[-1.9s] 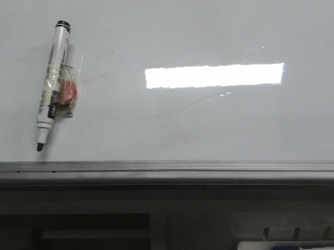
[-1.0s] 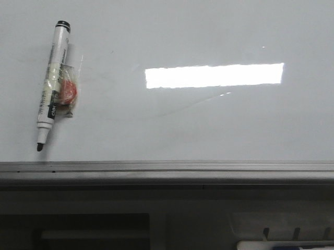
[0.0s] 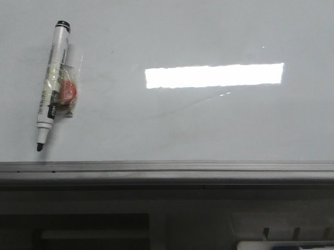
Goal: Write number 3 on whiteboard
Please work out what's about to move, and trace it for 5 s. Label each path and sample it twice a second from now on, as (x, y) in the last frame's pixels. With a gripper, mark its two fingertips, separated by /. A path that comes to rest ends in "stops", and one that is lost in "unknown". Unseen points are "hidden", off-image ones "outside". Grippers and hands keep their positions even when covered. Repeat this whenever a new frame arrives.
white marker with taped red magnet: (54, 85) (51, 83) (51, 83) (51, 83) (51, 83) (51, 83) (51, 83) (56, 79) (56, 57) (73, 59) (130, 94)
left gripper: outside outside outside outside outside (10, 55)/(0, 34) (72, 118)/(18, 94) (57, 122)/(34, 111) (47, 109)/(30, 93) (56, 113)/(41, 93) (98, 149)/(88, 122)

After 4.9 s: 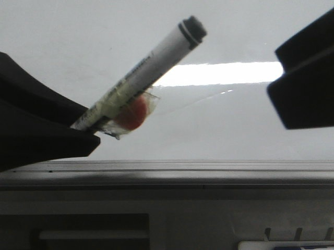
white marker with taped red magnet: (126, 91) (147, 104) (152, 70) (157, 35) (162, 1) (173, 9) (184, 18) (176, 30) (158, 45) (150, 53) (142, 54)
left gripper: (95, 146)/(85, 119) (109, 160)/(102, 133) (78, 112)/(69, 89) (46, 63)/(36, 44) (15, 15)/(3, 0) (13, 13)/(2, 0) (12, 11)/(0, 0) (11, 11)/(0, 0) (11, 11)/(0, 0) (32, 49)/(18, 19) (90, 116)/(69, 65)
right gripper: (277, 108)/(282, 63) (153, 123)/(178, 78) outside outside outside outside (192, 16)/(206, 10) (180, 26)/(195, 20) (160, 44)/(176, 36) (156, 49)/(171, 41) (151, 46)/(168, 38)

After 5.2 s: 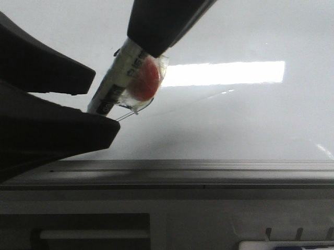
white marker with taped red magnet: (134, 55) (134, 56) (85, 68) (62, 80) stops
left gripper: (115, 135)/(91, 82) (117, 121)/(100, 96) (88, 117)/(64, 100) (74, 119)/(51, 104) (75, 114)/(46, 108) (79, 101)/(37, 112) outside outside outside outside outside
right gripper: (142, 47)/(161, 40) (141, 45)/(159, 37) (108, 34)/(167, 12) (113, 43)/(182, 12) (124, 52)/(191, 19) (123, 53)/(191, 20) outside outside outside outside outside

